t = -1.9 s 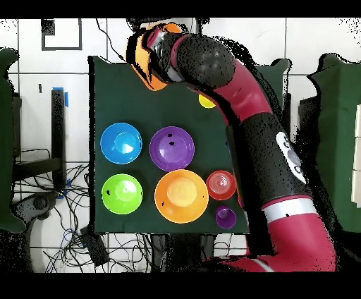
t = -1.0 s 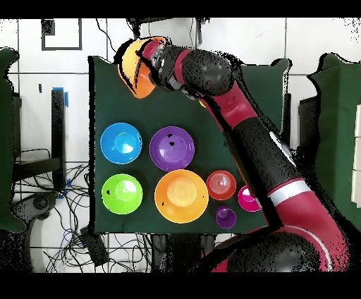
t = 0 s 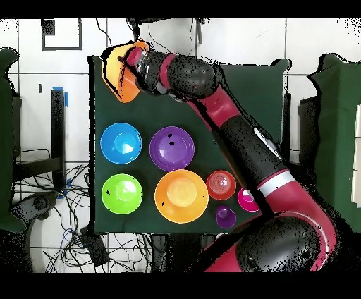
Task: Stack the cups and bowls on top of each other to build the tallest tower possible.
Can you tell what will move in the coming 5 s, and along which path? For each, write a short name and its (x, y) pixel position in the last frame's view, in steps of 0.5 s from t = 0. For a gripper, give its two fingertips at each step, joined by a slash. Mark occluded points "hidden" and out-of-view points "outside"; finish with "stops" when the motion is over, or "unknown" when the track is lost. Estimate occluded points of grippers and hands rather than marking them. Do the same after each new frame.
large orange bowl: (126, 71) (133, 71) (141, 71) (146, 73) (146, 78) (140, 83) (135, 85) (140, 86) (144, 86) (144, 88) (144, 91)
gripper: (123, 58)/(123, 58) (131, 62)/(131, 62) (142, 57)/(142, 57) (149, 61)/(149, 61) (149, 67)/(149, 67) (143, 72)/(143, 72) (139, 76)/(139, 76) (146, 76)/(146, 76) (150, 76)/(150, 76) (149, 78)/(149, 78) (148, 82)/(148, 82)

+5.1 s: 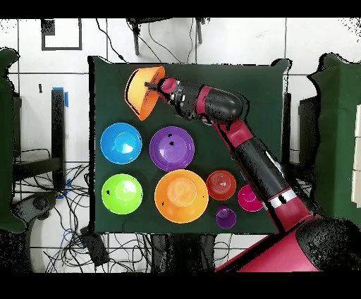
large orange bowl: (144, 92) (149, 93) (151, 93) (150, 93) (152, 93) (156, 93) (166, 92) (172, 91) (175, 90) (176, 91) (179, 92)
gripper: (149, 83)/(149, 83) (155, 85)/(155, 85) (158, 86)/(158, 86) (157, 86)/(157, 86) (160, 85)/(160, 85) (168, 86)/(168, 86) (180, 84)/(180, 84) (189, 81)/(189, 81) (192, 82)/(192, 82) (194, 83)/(194, 83) (199, 83)/(199, 83)

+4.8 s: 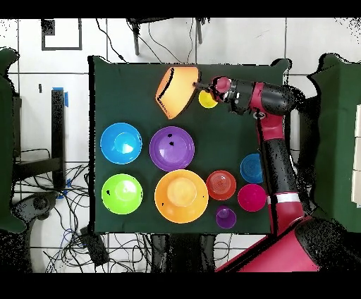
large orange bowl: (178, 91) (181, 93) (186, 93) (191, 94) (195, 95) (195, 95) (195, 95) (198, 97) (200, 98) stops
gripper: (197, 83)/(197, 83) (203, 84)/(203, 84) (209, 84)/(209, 84) (211, 82)/(212, 86) (209, 84)/(210, 88) (209, 84)/(209, 88) (208, 84)/(209, 89) (210, 88)/(213, 92) (216, 87)/(219, 91) (216, 86)/(219, 89) (216, 89)/(219, 92)

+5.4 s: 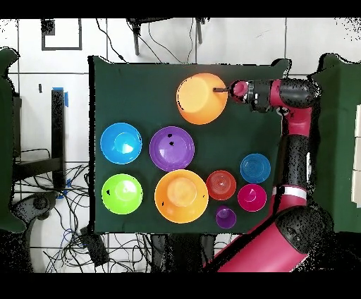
large orange bowl: (202, 98) (202, 97) (202, 97) (204, 98) (205, 102) (205, 105) stops
gripper: (217, 89)/(220, 93) (216, 85)/(220, 89) (216, 85)/(221, 89) (219, 87)/(223, 90) (226, 94)/(231, 98) (233, 99)/(239, 102) (238, 100)/(244, 103) (240, 97)/(246, 100) (246, 91)/(253, 93) (246, 91)/(253, 94) (241, 98)/(249, 99)

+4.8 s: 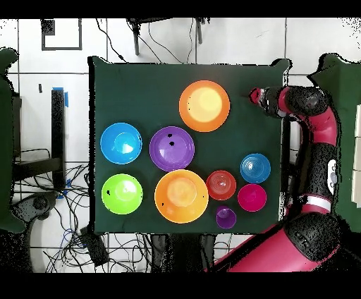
gripper: (244, 95)/(251, 97) (237, 100)/(245, 101) (236, 100)/(245, 100) (235, 103)/(246, 104) (226, 112)/(236, 114) (210, 121)/(220, 122) (189, 125)/(199, 125) (179, 123)/(190, 124) (184, 125)/(194, 126) (187, 125)/(198, 127) (187, 130)/(197, 132)

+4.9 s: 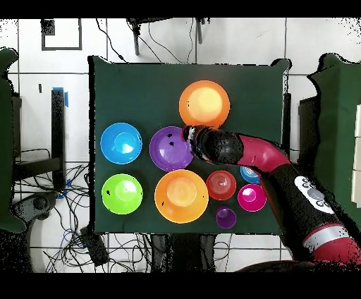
purple bowl: (172, 149) (172, 149) (172, 149) (170, 131) stops
gripper: (187, 129)/(197, 130) (187, 134)/(197, 136) (187, 135)/(195, 136) (192, 134)/(192, 134) (193, 133)/(193, 133) (194, 134)/(194, 134) (201, 128)/(201, 128) (196, 123)/(204, 125) (193, 123)/(203, 125) (187, 128)/(197, 131) (184, 131)/(194, 134)

